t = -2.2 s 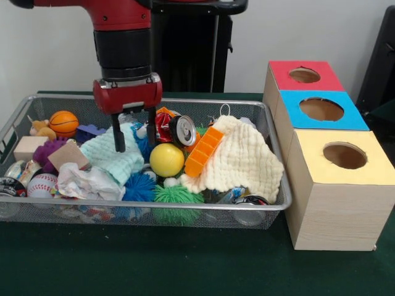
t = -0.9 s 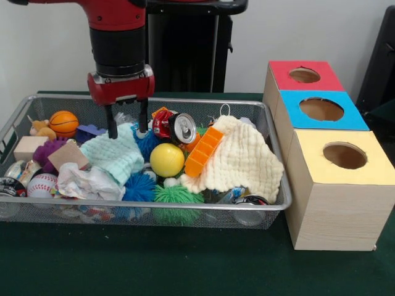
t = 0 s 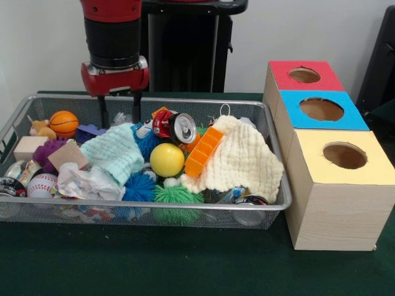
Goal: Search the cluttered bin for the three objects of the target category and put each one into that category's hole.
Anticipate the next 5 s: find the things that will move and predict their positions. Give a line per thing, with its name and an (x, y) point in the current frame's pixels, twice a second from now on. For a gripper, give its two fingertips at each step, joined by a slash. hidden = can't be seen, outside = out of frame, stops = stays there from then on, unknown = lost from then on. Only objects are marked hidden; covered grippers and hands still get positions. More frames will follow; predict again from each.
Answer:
mint green cloth: (113, 154) (113, 154) (113, 154) (111, 154) (113, 156) (114, 156) (109, 134) (98, 105) (86, 89) (78, 82) (69, 76)
crushed red soda can: (174, 126) (174, 127) (171, 129) (169, 129) (174, 130) (181, 131) stops
orange plastic toy piece: (177, 127) (177, 127) (178, 126) (177, 126) (176, 125) (174, 124) (172, 123) (169, 122) (167, 120) stops
gripper: (130, 124)/(109, 129) (145, 142)/(125, 148) (137, 144)/(117, 150) (131, 147)/(110, 153) (134, 159)/(120, 164) (129, 165)/(129, 165) (119, 122)/(119, 122) (91, 72)/(91, 72) (78, 58)/(78, 58) (72, 52)/(72, 52) (62, 47)/(62, 47)

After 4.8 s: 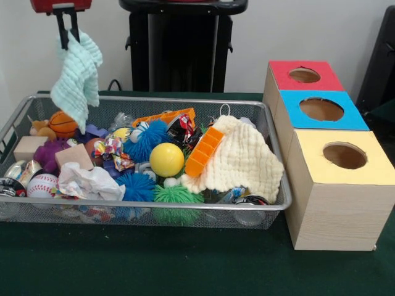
mint green cloth: (76, 78) (59, 72) (56, 72) (61, 112) stops
gripper: (67, 48)/(67, 48) (50, 43)/(50, 43) (52, 41)/(44, 43) (57, 38)/(34, 42) (62, 33)/(40, 36) (97, 35)/(77, 39) (128, 45)/(110, 49) (134, 64)/(117, 70) (136, 70)/(120, 77) (137, 75)/(120, 82) (136, 85)/(118, 92)

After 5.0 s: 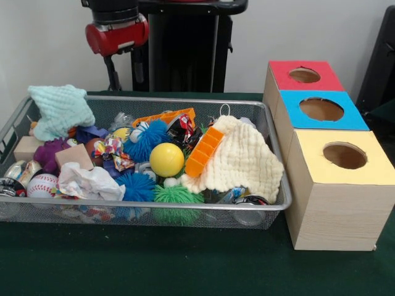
gripper: (137, 83)/(119, 90) (132, 94)/(114, 101) (128, 104)/(108, 111) (134, 108)/(115, 116) (140, 115)/(123, 123) (139, 119)/(121, 127) (131, 123)/(113, 131) (129, 125)/(111, 134) (132, 127)/(113, 135) (129, 135)/(109, 143) (111, 146)/(89, 153)

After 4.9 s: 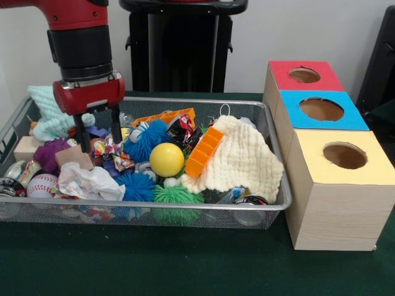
gripper: (115, 144)/(94, 151) (107, 147)/(85, 154) (109, 147)/(87, 154) (109, 147)/(87, 154) (108, 146)/(85, 154) (111, 142)/(90, 150) (117, 138)/(97, 146) (116, 137)/(95, 144) stops

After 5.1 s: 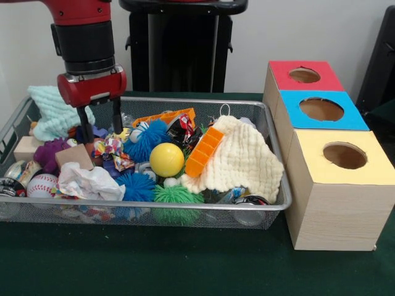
gripper: (114, 135)/(93, 143) (118, 133)/(98, 140) (121, 132)/(101, 139) (121, 131)/(101, 139) (122, 132)/(103, 139) (124, 132)/(105, 139) (125, 132)/(106, 140) (122, 135)/(103, 142) (122, 137)/(102, 145) stops

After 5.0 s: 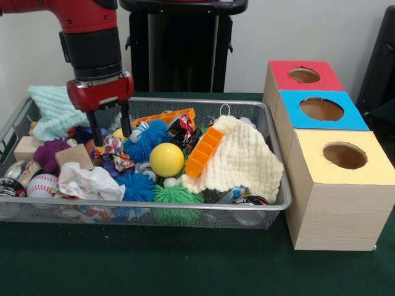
crumpled multicoloured wrapper: (114, 152) (114, 152) (114, 152) (114, 152) (115, 151) (115, 153) (115, 153) (114, 153) (115, 156) (116, 155) (122, 135)
gripper: (123, 138)/(103, 146) (122, 140)/(103, 147) (116, 145)/(96, 152) (115, 148)/(96, 155) (123, 148)/(105, 155) (126, 147)/(109, 154) (124, 148)/(106, 155) (118, 149)/(101, 155) (113, 152)/(106, 154) (115, 154)/(115, 154) (121, 128)/(121, 128)

